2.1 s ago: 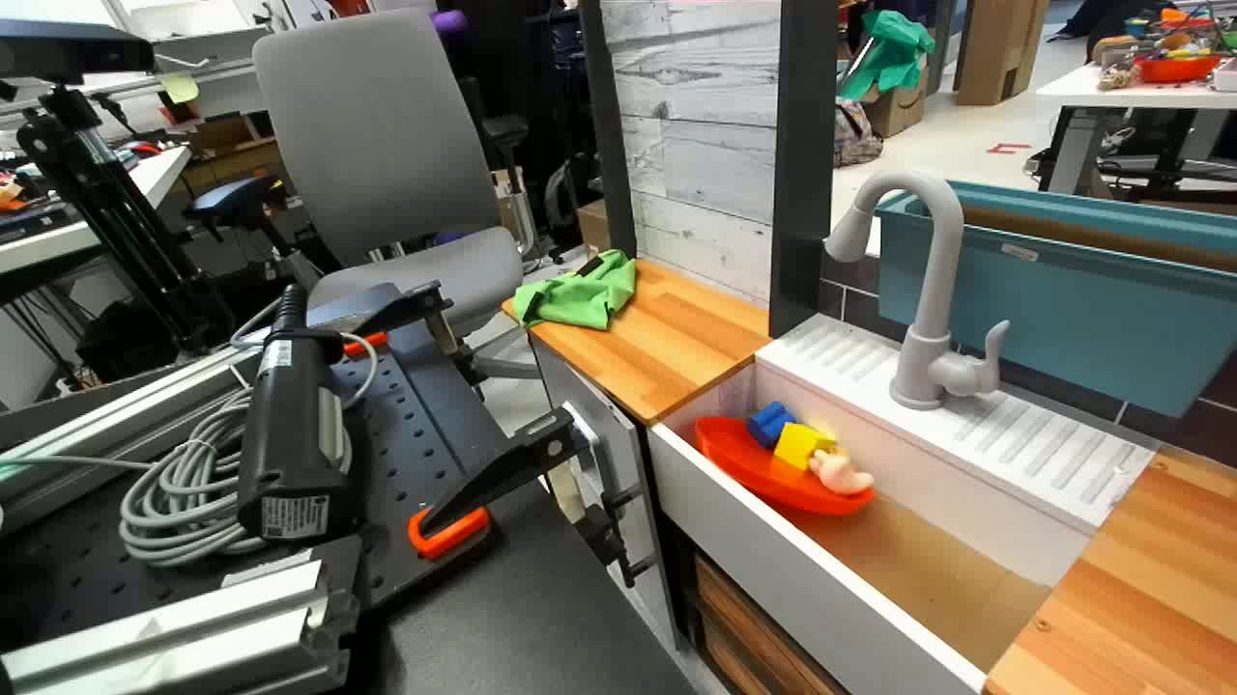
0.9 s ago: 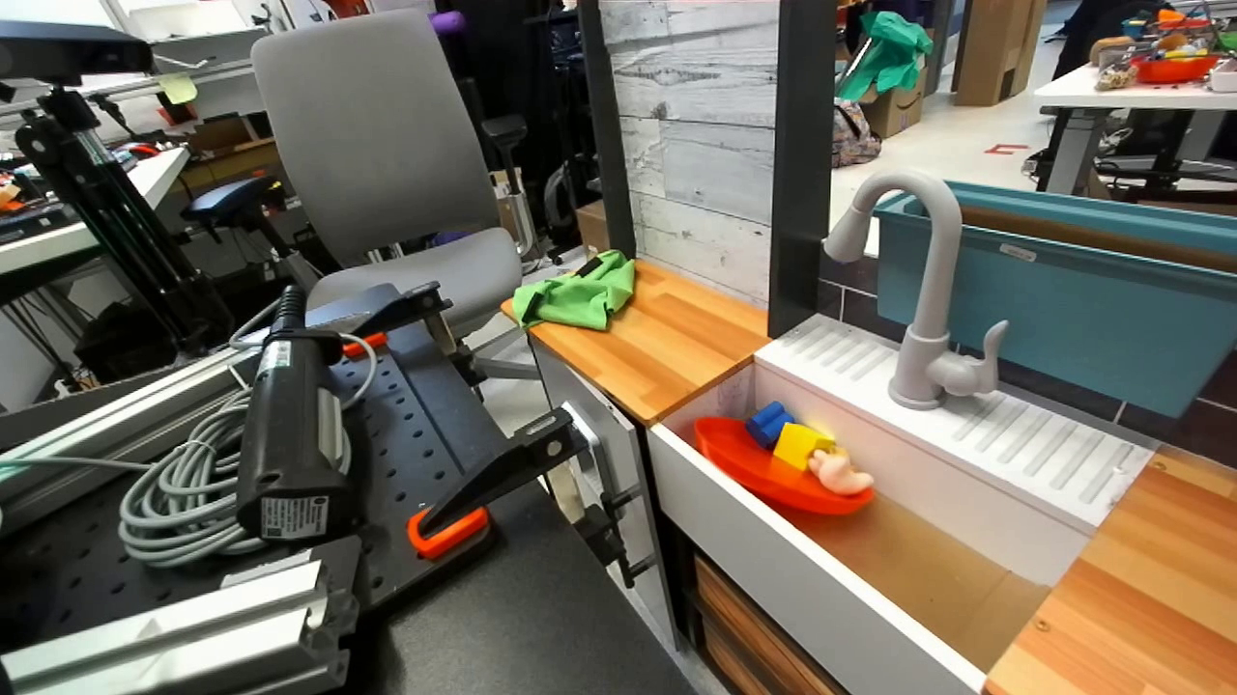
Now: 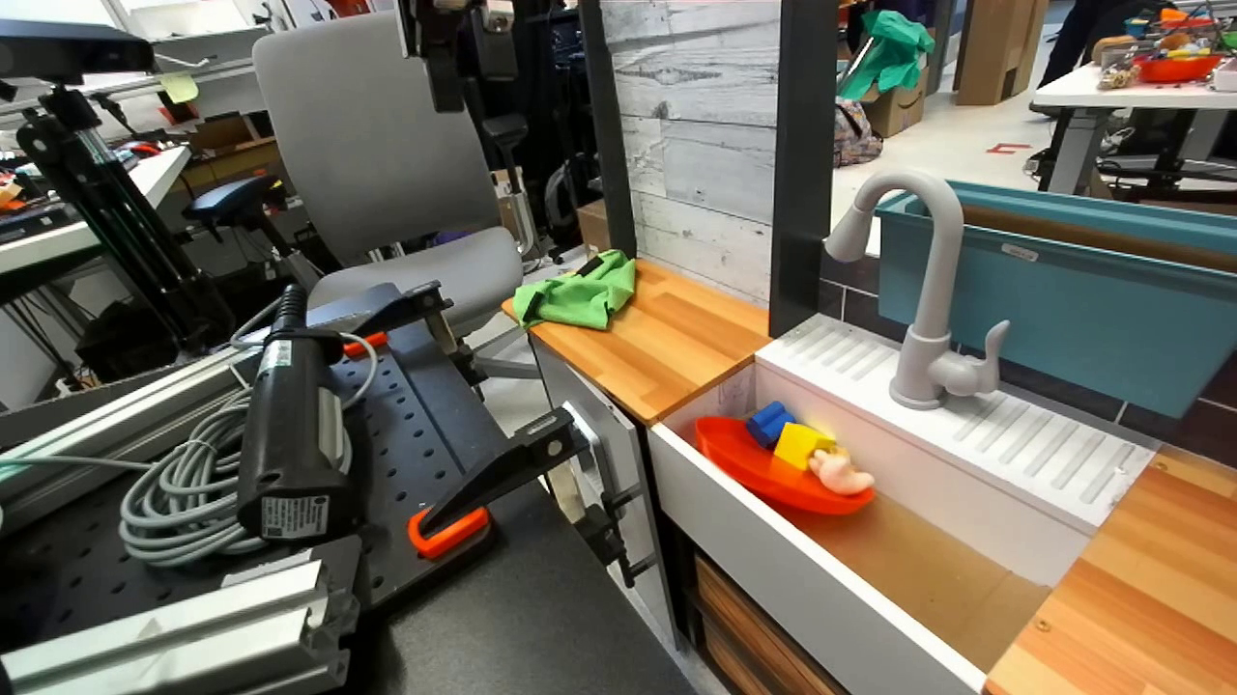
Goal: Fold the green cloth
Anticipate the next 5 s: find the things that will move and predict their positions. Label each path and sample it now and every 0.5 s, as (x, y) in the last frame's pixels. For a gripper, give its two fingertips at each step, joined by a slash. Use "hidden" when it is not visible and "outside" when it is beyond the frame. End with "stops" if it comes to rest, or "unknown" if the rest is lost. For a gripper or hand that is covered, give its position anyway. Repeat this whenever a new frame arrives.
green cloth: (580, 293) (580, 293) (580, 293) (580, 293) (580, 293) (580, 293) (580, 293) (580, 295) (571, 292) (560, 271) (554, 240)
gripper: (504, 77)/(456, 110) (549, 159)/(496, 168) (538, 254)/(488, 249) (545, 261)/(495, 255) (542, 268)/(495, 260) (551, 287)/(506, 276) (553, 296)/(512, 284) (540, 302)/(523, 297) (520, 287)/(518, 286) (504, 217)/(502, 216) (525, 139)/(523, 139)

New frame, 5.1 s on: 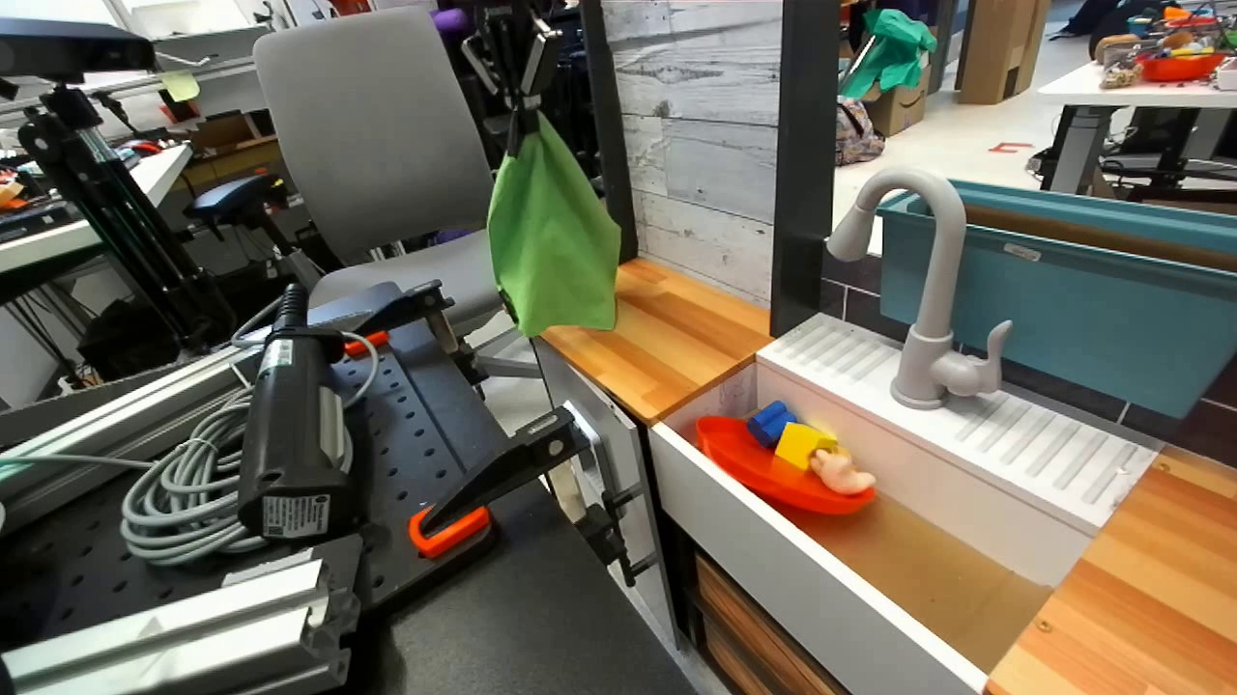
green cloth: (553, 236) (593, 221) (603, 221) (609, 249) (612, 293) (590, 286) (593, 269) (605, 290) (609, 311) (609, 324) (608, 326)
gripper: (531, 132)/(529, 132) (563, 100)/(561, 100) (567, 76)/(565, 76) (573, 128)/(571, 127) (586, 175)/(584, 175) (573, 181)/(571, 181) (591, 159)/(589, 158) (594, 216)/(592, 216) (592, 269)/(589, 269) (614, 305)/(602, 301) (626, 311)/(586, 298)

